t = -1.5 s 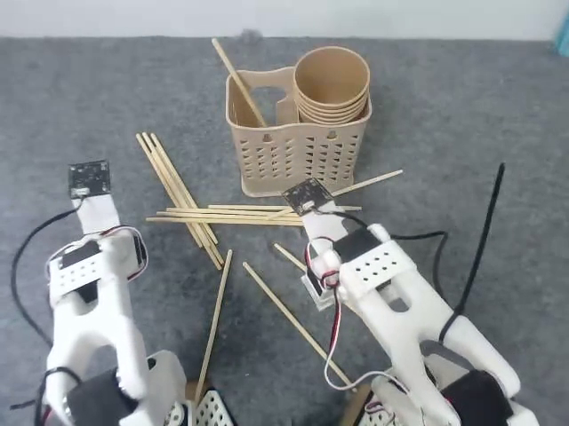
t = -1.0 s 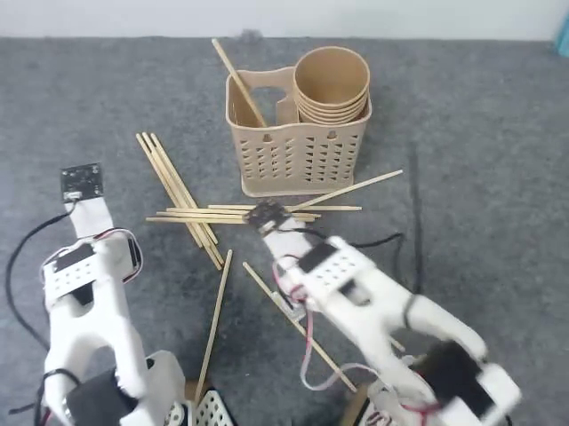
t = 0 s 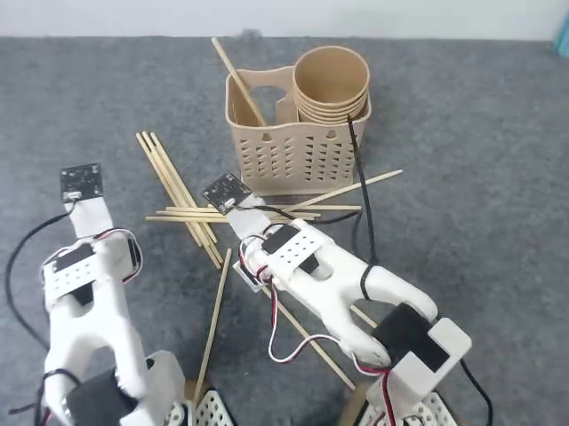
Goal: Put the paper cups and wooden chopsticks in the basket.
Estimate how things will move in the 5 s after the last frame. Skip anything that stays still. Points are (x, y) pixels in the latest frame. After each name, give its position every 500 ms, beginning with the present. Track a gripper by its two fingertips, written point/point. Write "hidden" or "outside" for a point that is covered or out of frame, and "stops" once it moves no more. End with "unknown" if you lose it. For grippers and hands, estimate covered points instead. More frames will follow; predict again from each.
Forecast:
wooden chopstick: (299, 326) (298, 328) (297, 331) (296, 333) (288, 299) (271, 224) (280, 133) (285, 99) (284, 131) stops
right gripper: (251, 279)/(271, 264) (246, 282)/(264, 268) (242, 285)/(258, 271) (240, 287)/(252, 276) (244, 250)/(252, 245) (246, 172)/(256, 168) (266, 65)/(276, 63) (277, 12)/(297, 6) (296, 53)/(323, 42) (321, 113)/(338, 109) (311, 182)/(331, 172)

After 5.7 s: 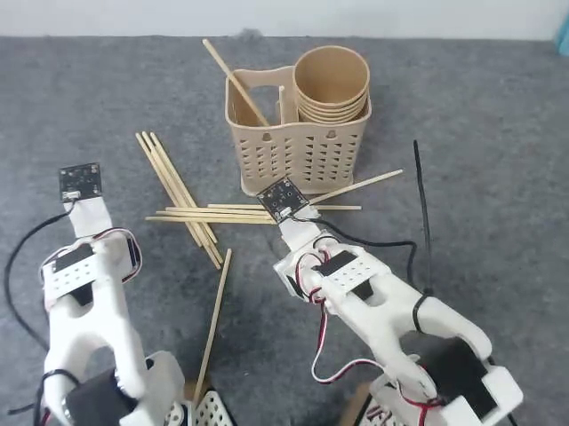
wooden chopstick: hidden (341, 294) (340, 296) hidden hidden hidden hidden (338, 307) stops
left gripper: (111, 268)/(125, 265) (111, 268)/(125, 265) (111, 268)/(125, 265) (111, 268)/(125, 265) (111, 268)/(125, 265) (111, 268)/(125, 265) (109, 268)/(124, 265) (101, 269)/(115, 265) (90, 221)/(106, 214) (122, 183)/(141, 174) (144, 178)/(164, 167)
right gripper: (297, 278)/(320, 261) (298, 264)/(320, 249) (298, 266)/(319, 251) (293, 272)/(314, 256) (285, 273)/(306, 257) (285, 268)/(306, 252) (292, 264)/(310, 251) (305, 262)/(314, 256) (308, 262)/(315, 257) (308, 261)/(315, 257) (312, 258)/(319, 254)

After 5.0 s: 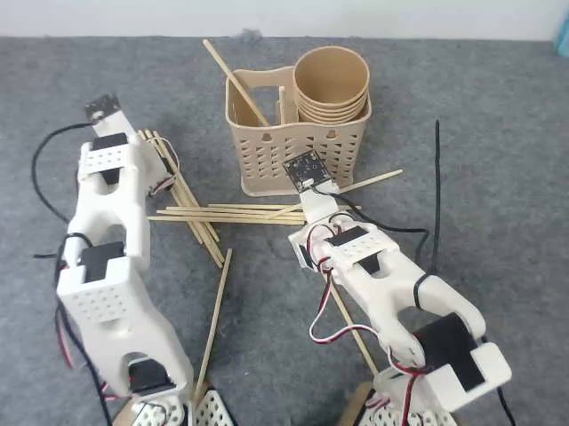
wooden chopstick: (284, 134) (284, 134) (284, 134) (284, 134) (284, 134) (284, 134) (284, 134) hidden hidden hidden (268, 133)
wooden chopstick: (340, 306) (340, 306) (340, 306) (340, 306) (341, 307) (342, 304) (318, 224) (276, 109) (250, 67) hidden (256, 100)
wooden chopstick: (181, 205) (181, 205) (181, 205) (172, 214) (163, 213) (154, 198) (155, 199) (160, 193) (164, 189) stops
wooden chopstick: (225, 221) (225, 221) (225, 222) (225, 223) (226, 232) (232, 257) stops
wooden chopstick: (236, 216) (236, 216) (236, 216) (236, 216) (236, 222) (240, 246) stops
left gripper: (144, 178)/(164, 167) (146, 170)/(165, 160) (149, 174)/(167, 166) (149, 175)/(159, 171) (143, 180)/(152, 176) (138, 178)/(146, 173) (140, 178)/(148, 173) (148, 178)/(156, 174) (156, 178)/(163, 174) stops
right gripper: (312, 258)/(319, 254) (312, 258)/(319, 254) (312, 258)/(319, 254) (312, 258)/(319, 254) (313, 259)/(320, 254) (316, 253)/(324, 249) (301, 143)/(310, 140) (268, 64)/(278, 62) (230, 0)/(241, 0) (236, 0)/(262, 0) (298, 102)/(312, 100)

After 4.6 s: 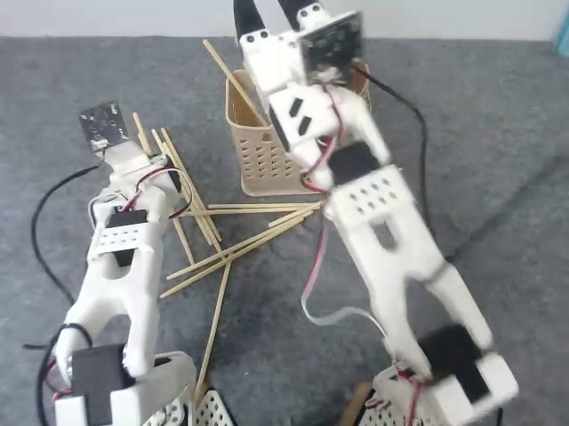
wooden chopstick: hidden (268, 133) (246, 130) stops
wooden chopstick: (164, 189) (164, 189) (164, 189) hidden hidden (132, 186) (132, 186) (132, 186) (132, 186) (130, 185) hidden
left gripper: (156, 178)/(163, 174) (156, 178)/(163, 174) (156, 178)/(163, 174) (158, 97)/(167, 95) (160, 16)/(172, 16) (201, 0)/(212, 0) (114, 58)/(132, 41) (94, 144)/(119, 130) (101, 162)/(121, 149) (104, 157)/(110, 153) outside
right gripper: (237, 0)/(266, 0) (313, 127)/(324, 125) (363, 257)/(373, 254) (368, 266)/(378, 263) (372, 275)/(383, 272) (373, 279)/(384, 276) (373, 279)/(384, 276) (373, 279)/(384, 276) (373, 279)/(384, 276) (373, 279)/(384, 276) (364, 286)/(374, 281)

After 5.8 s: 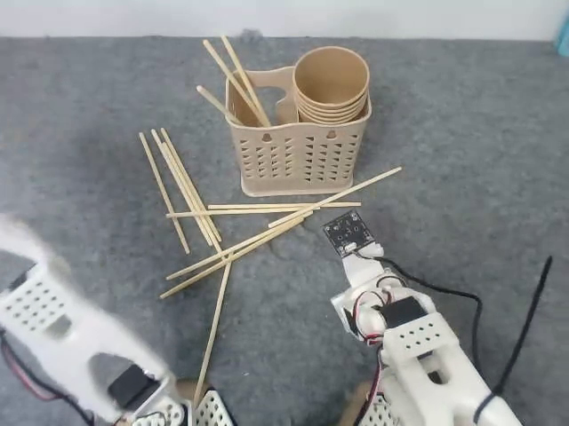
wooden chopstick: (232, 257) (232, 257) (232, 257) (232, 257) (231, 256) (229, 260) (227, 262) (224, 259) (223, 254) (225, 230) (237, 144)
wooden chopstick: (240, 246) (240, 246) (240, 246) (240, 246) (237, 247) (234, 250) (231, 252) (225, 255) (222, 252) (227, 226) (240, 141)
wooden chopstick: (335, 196) (335, 196) (335, 196) (335, 196) (339, 208) stops
right gripper: (349, 296)/(359, 290) (316, 269)/(332, 259) (288, 247)/(308, 231) (279, 243)/(299, 220) (275, 239)/(291, 217) (271, 244)/(284, 221) (243, 260)/(255, 237) (224, 265)/(230, 250) (224, 257)/(228, 249) (230, 236)/(235, 228) (246, 160)/(256, 154)

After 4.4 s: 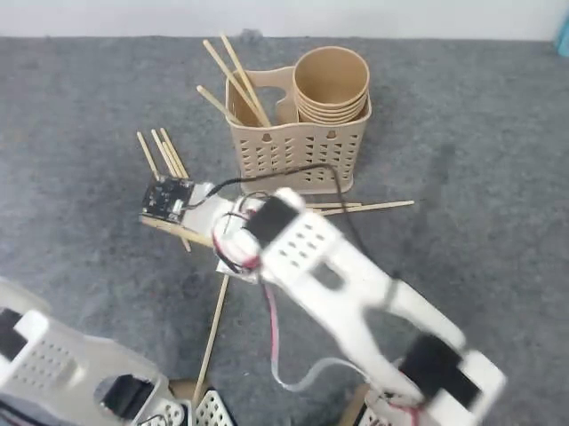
wooden chopstick: hidden hidden hidden hidden hidden (79, 267) (80, 268) (78, 236) (115, 183) (162, 126) (193, 62)
wooden chopstick: (224, 248) (231, 156) (259, 95) (272, 70) (276, 69) (275, 73) (261, 99) stops
wooden chopstick: (225, 245) (235, 153) (263, 94) (276, 69) (279, 67) (284, 70) (293, 89) stops
left gripper: outside outside outside outside outside (22, 221)/(29, 216) (24, 222)/(31, 217) (32, 190)/(39, 185) (81, 136)/(91, 132) (140, 78)/(152, 75) (162, 0)/(174, 0)
right gripper: (227, 251)/(231, 243) (244, 177)/(252, 170) (256, 94)/(270, 90) (264, 59)/(280, 56) (269, 56)/(283, 54) (275, 57)/(292, 54) (294, 79)/(325, 71) (371, 200)/(399, 195) (386, 239)/(414, 238) (383, 253)/(412, 256) (387, 235)/(413, 236)

